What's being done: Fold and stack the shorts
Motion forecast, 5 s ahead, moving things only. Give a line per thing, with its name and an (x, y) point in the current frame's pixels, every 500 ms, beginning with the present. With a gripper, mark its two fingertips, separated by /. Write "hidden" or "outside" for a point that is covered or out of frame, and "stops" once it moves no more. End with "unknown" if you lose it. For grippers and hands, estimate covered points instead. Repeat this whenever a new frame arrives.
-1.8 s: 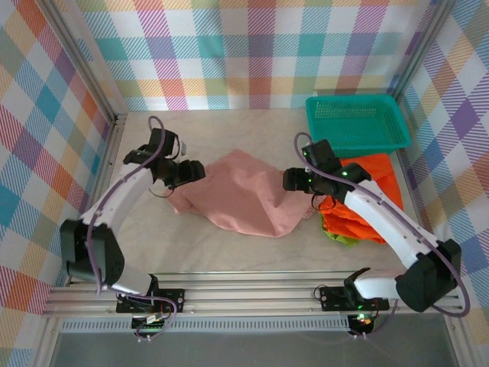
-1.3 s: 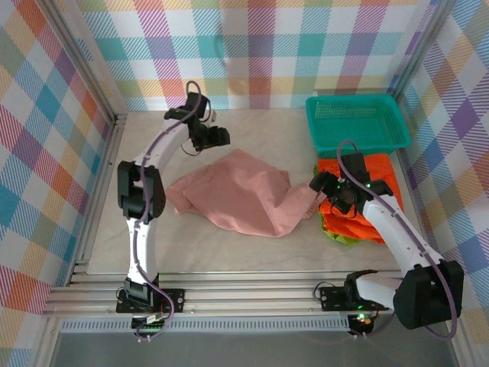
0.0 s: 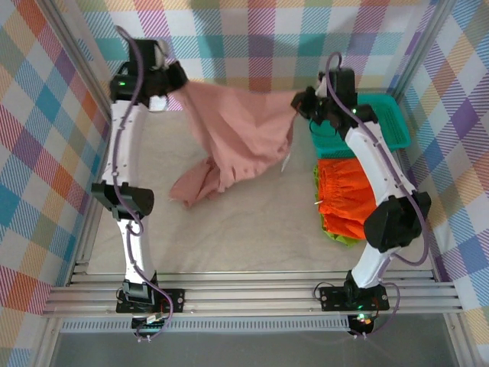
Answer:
pink shorts: (236, 136) (233, 165) (231, 178) (230, 181) (230, 182) (230, 182) (230, 182) (229, 182) (227, 182) stops
robot's left gripper: (185, 78)/(185, 78) (155, 124)/(156, 124) (138, 168)/(163, 156) (165, 200)/(183, 190) (170, 204)/(180, 194) (176, 205)/(183, 197) (178, 207)/(182, 203) (176, 196)/(178, 195) (166, 195)/(166, 195) (166, 201)/(166, 201) (164, 201)/(165, 201)
robot's right gripper: (292, 103)/(292, 104) (278, 143)/(285, 143) (271, 188)/(292, 184) (273, 197)/(294, 206) (277, 198)/(297, 209) (280, 199)/(300, 210) (284, 201)/(304, 213) (287, 202)/(307, 214) (286, 203)/(301, 218) (292, 207)/(295, 223) (289, 209)/(290, 212)

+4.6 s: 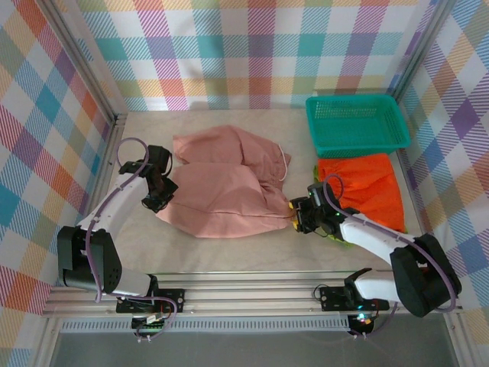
pink shorts: (227, 183) (223, 181) (222, 180) (221, 185) (219, 187) (218, 187) (217, 184) (216, 167) (213, 134) (196, 97) (211, 131)
robot's left gripper: (166, 201)/(166, 201) (161, 196)/(161, 196) (158, 202)/(159, 201) (161, 214)/(165, 210) (162, 216)/(167, 211) (163, 223)/(168, 219) (159, 215)/(160, 215) (138, 169)/(138, 169) (113, 87)/(114, 87) (90, 45)/(91, 45) (117, 144)/(117, 144)
robot's right gripper: (291, 206)/(294, 220) (291, 202)/(291, 203) (291, 200)/(292, 201) (287, 208)/(288, 208) (286, 208)/(287, 209) (285, 209)/(286, 209) (286, 208)/(287, 209) (288, 171)/(288, 172) (274, 60)/(275, 61) (281, 41)/(281, 42) (280, 121)/(281, 121)

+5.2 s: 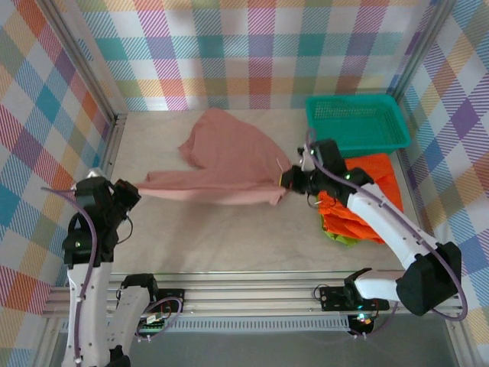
pink shorts: (225, 164) (206, 151) (211, 159) (216, 166) (214, 190) (214, 201) (215, 201) (215, 201) (215, 201) (215, 197) (215, 193)
robot's left gripper: (130, 186)/(130, 185) (134, 105)/(135, 105) (82, 46)/(82, 46) (135, 177)/(135, 177) (120, 188)/(120, 188) (131, 147)/(134, 145) (151, 177)/(165, 166) (164, 179)/(171, 173) (165, 179)/(170, 175) (157, 170)/(157, 170) (137, 164)/(147, 154)
robot's right gripper: (281, 181)/(282, 181) (255, 98)/(256, 98) (282, 45)/(283, 45) (281, 167)/(282, 167) (278, 215)/(278, 215) (284, 195)/(284, 195) (285, 202)/(286, 202) (286, 202)/(286, 202) (287, 203)/(288, 204) (296, 202)/(297, 203) (300, 205)/(300, 205)

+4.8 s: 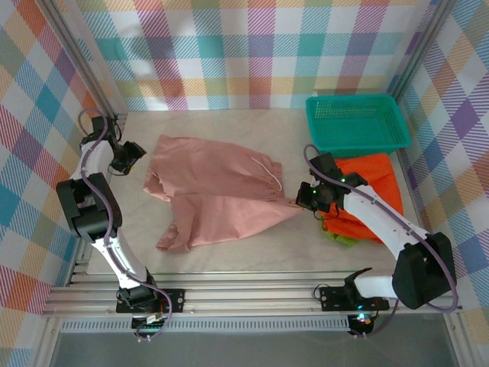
robot's left gripper: (135, 166)/(144, 156) (151, 179)/(156, 173) (159, 184)/(162, 180) (162, 182)/(165, 176) (164, 181)/(164, 180) (139, 180)/(140, 179) (142, 183)/(154, 168) (165, 214)/(176, 203) (173, 207)/(173, 206) (164, 182)/(164, 182) (165, 186)/(165, 186)
robot's right gripper: (300, 202)/(301, 203) (298, 206)/(299, 206) (298, 208)/(299, 208) (299, 209)/(299, 210) (299, 210)/(299, 210) (300, 210)/(301, 210) (290, 201)/(307, 206) (286, 199)/(304, 204) (289, 202)/(305, 208) (300, 206)/(313, 221) (294, 212)/(300, 223)

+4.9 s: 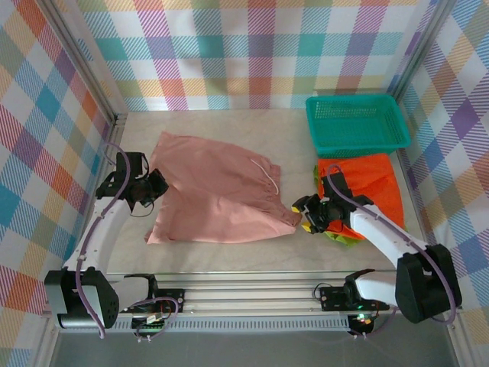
pink shorts: (215, 192) (216, 189) (214, 181) (214, 181) (223, 182) (229, 182) (228, 183) (221, 189) (215, 193) stops
robot's left gripper: (165, 186)/(165, 186) (157, 178)/(157, 178) (129, 151)/(129, 151) (133, 142)/(133, 142) (157, 123)/(158, 123) (160, 119)/(182, 106) (180, 187)/(200, 173) (163, 203)/(183, 188) (167, 190)/(188, 176) (172, 213)/(192, 199) (170, 212)/(191, 198)
robot's right gripper: (294, 210)/(302, 223) (301, 207)/(302, 208) (311, 182)/(311, 182) (305, 180)/(306, 180) (300, 172)/(304, 175) (280, 156)/(298, 171) (267, 198)/(286, 212) (268, 201)/(288, 212) (278, 189)/(300, 195) (271, 197)/(289, 203) (278, 198)/(279, 198)

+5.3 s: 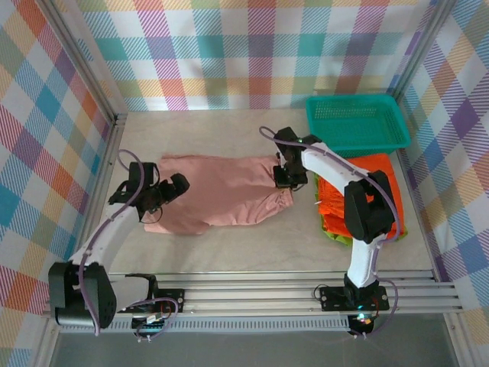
pink shorts: (215, 192) (253, 189) (267, 189) (261, 189) (256, 189) (254, 190) (255, 191) (257, 192) (250, 193) stops
robot's left gripper: (163, 199)/(184, 185) (168, 203)/(186, 191) (206, 208)/(214, 203) (226, 216)/(226, 216) (227, 216)/(227, 216) (200, 209)/(213, 198) (221, 171)/(235, 154) (235, 185)/(249, 169) (224, 179)/(242, 166) (238, 196)/(257, 184) (231, 205)/(251, 195)
robot's right gripper: (282, 187)/(284, 187) (313, 155)/(315, 154) (300, 144)/(301, 143) (276, 158)/(278, 157) (248, 185)/(250, 184) (220, 173)/(245, 173) (261, 176)/(280, 191) (265, 200)/(283, 216) (272, 202)/(292, 214) (285, 175)/(307, 182) (276, 187)/(294, 194)

